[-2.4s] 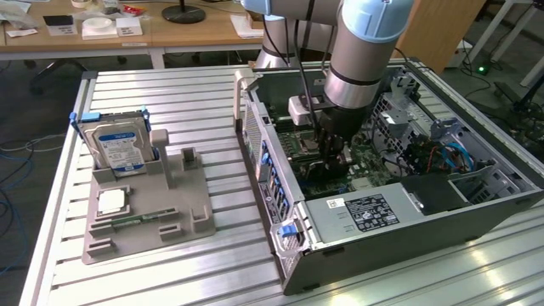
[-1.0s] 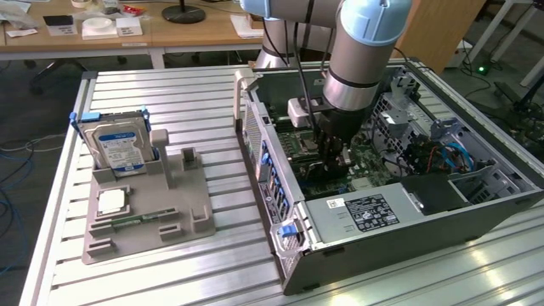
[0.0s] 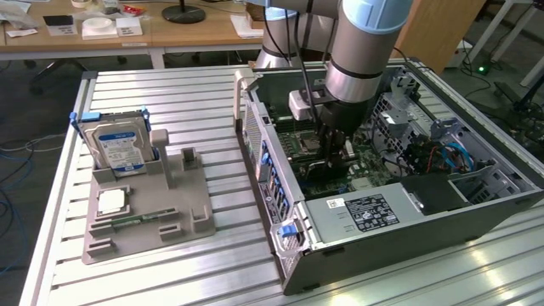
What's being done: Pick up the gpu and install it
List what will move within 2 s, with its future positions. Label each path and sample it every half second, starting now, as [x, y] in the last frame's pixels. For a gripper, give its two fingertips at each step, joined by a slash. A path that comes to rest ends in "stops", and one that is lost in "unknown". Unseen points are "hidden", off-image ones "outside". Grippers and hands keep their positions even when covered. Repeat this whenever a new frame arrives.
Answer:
gripper: [321, 160]/[327, 172] [323, 155]/[329, 167] [325, 150]/[331, 162] [326, 150]/[331, 159] [328, 154]/[329, 155]

